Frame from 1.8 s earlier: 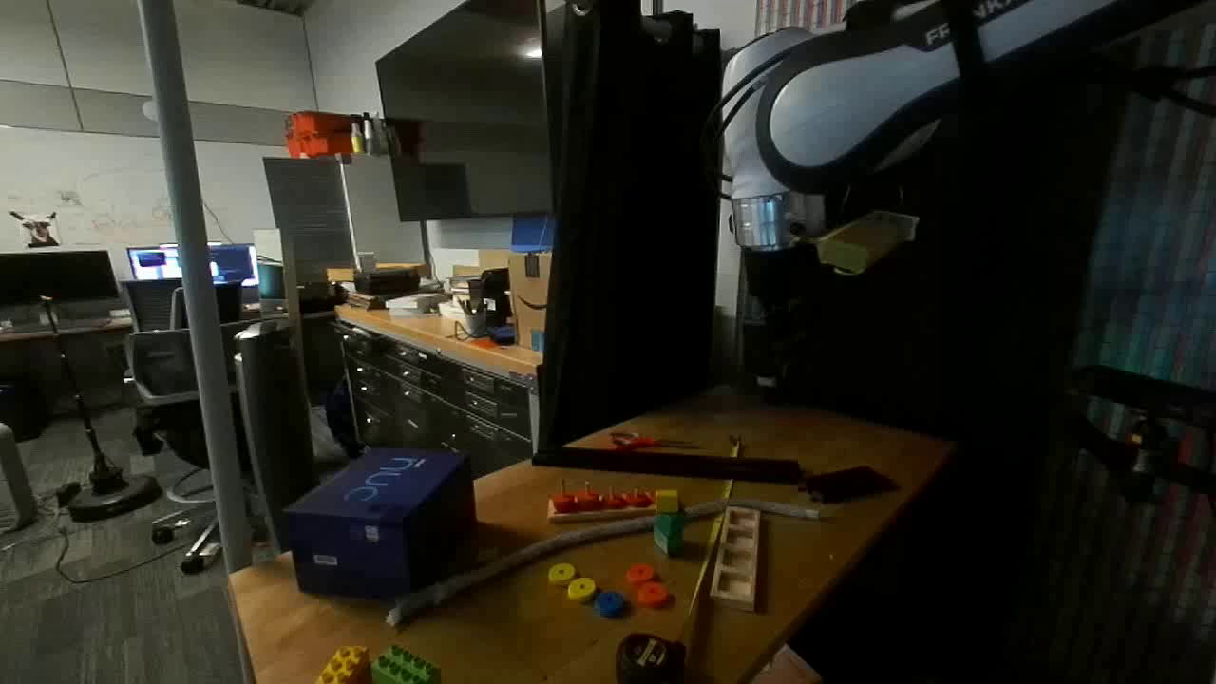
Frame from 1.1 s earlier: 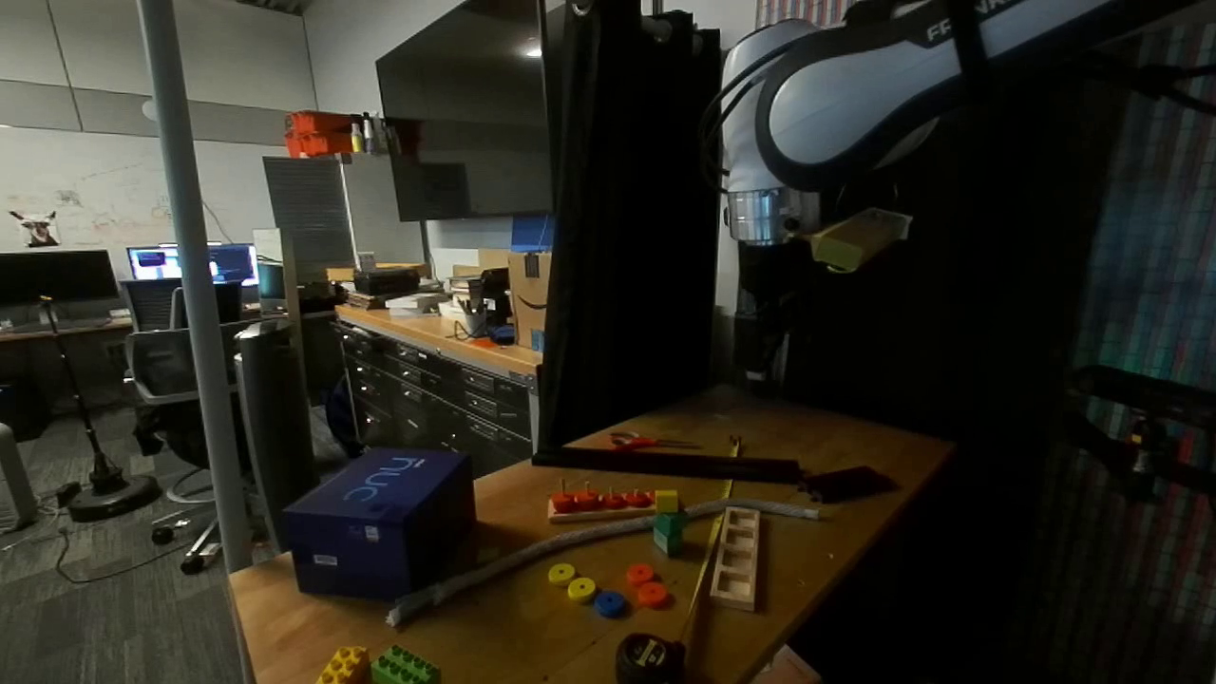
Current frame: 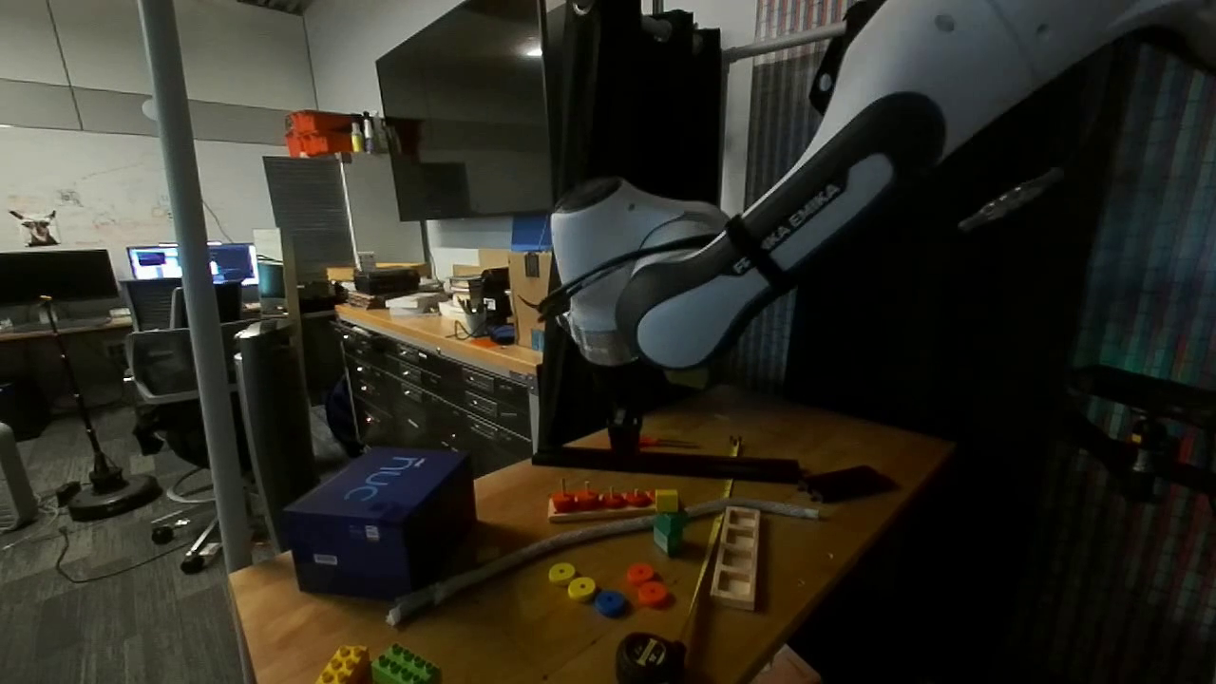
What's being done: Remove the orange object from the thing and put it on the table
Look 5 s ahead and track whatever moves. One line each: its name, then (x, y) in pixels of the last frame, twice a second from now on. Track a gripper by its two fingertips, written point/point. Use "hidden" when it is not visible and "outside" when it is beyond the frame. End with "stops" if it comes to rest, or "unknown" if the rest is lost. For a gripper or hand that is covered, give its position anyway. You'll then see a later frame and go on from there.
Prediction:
gripper: (640, 413)/(633, 462) (601, 431)/(601, 473) (583, 441)/(582, 474) (590, 455)/(587, 479) (585, 466)/(581, 485) (586, 479)/(582, 498) (580, 479)/(576, 499) (579, 481)/(575, 502) (582, 481)/(578, 503) stops

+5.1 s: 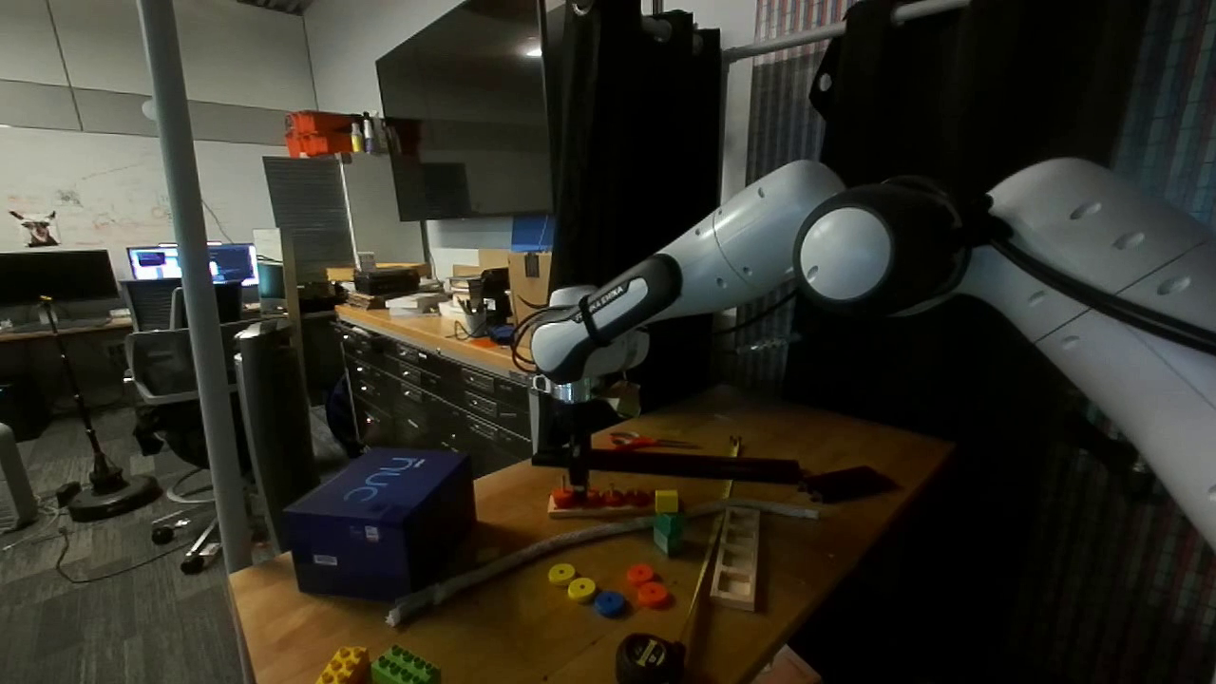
orange ring: (589, 494) (591, 492) (590, 495) (590, 499) (594, 507) (607, 534) (616, 556) (617, 566) stops
gripper: (584, 491)/(582, 502) (585, 488)/(583, 499) (583, 476)/(581, 487) (575, 481)/(573, 493) (590, 506)/(586, 519) (608, 534)/(605, 548) (607, 553)/(604, 569) (610, 561)/(607, 578) (610, 549)/(603, 583) (587, 487)/(565, 519) (612, 381)/(570, 408)

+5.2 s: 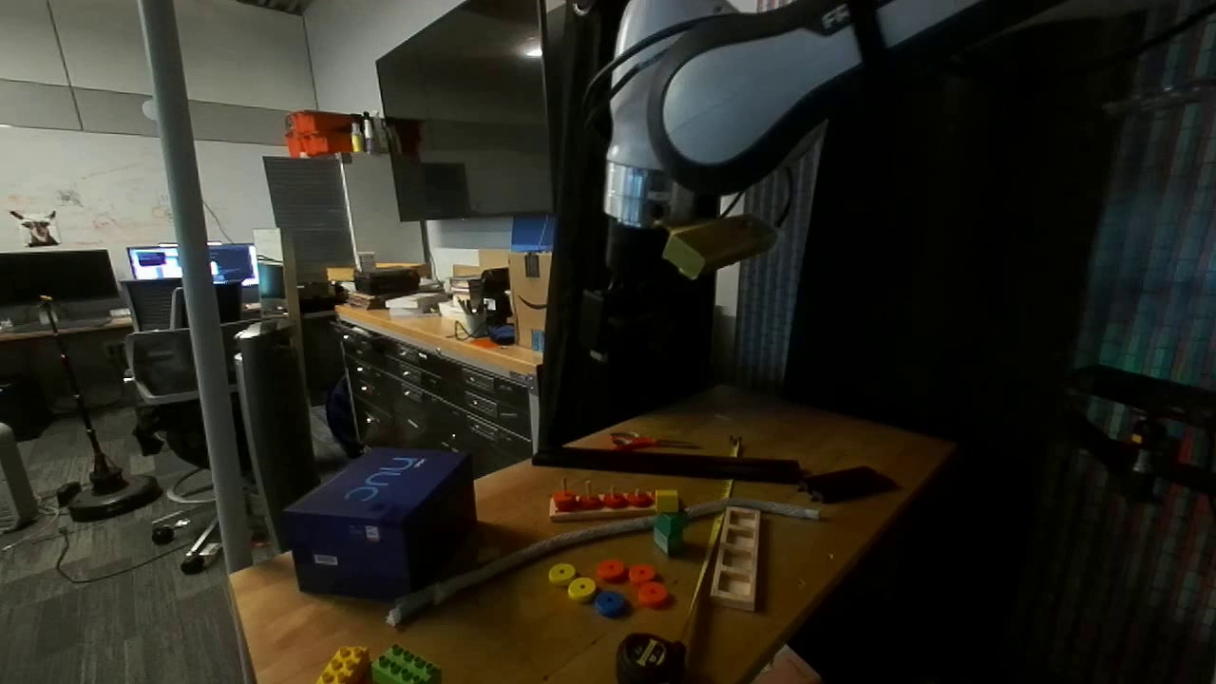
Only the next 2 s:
gripper: (653, 349)/(605, 375) (800, 317)/(743, 344) (849, 360)/(809, 384) (853, 368)/(814, 392) (853, 368)/(814, 392)

